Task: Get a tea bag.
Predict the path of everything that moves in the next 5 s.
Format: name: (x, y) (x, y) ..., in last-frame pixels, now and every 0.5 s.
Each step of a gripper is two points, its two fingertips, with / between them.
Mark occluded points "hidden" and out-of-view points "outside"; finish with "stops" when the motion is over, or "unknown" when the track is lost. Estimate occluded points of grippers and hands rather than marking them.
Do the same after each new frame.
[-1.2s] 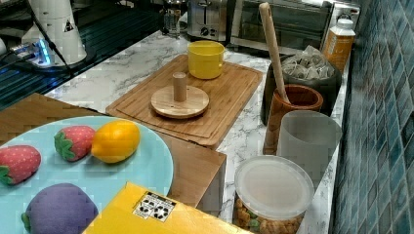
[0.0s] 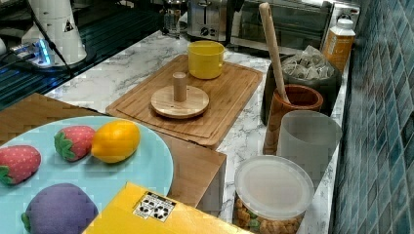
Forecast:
black robot gripper: outside outside outside outside (278, 43)/(322, 43) (277, 50)/(315, 51) (282, 53)/(312, 54) (295, 48)/(314, 49) (308, 44)/(316, 45) outside outside

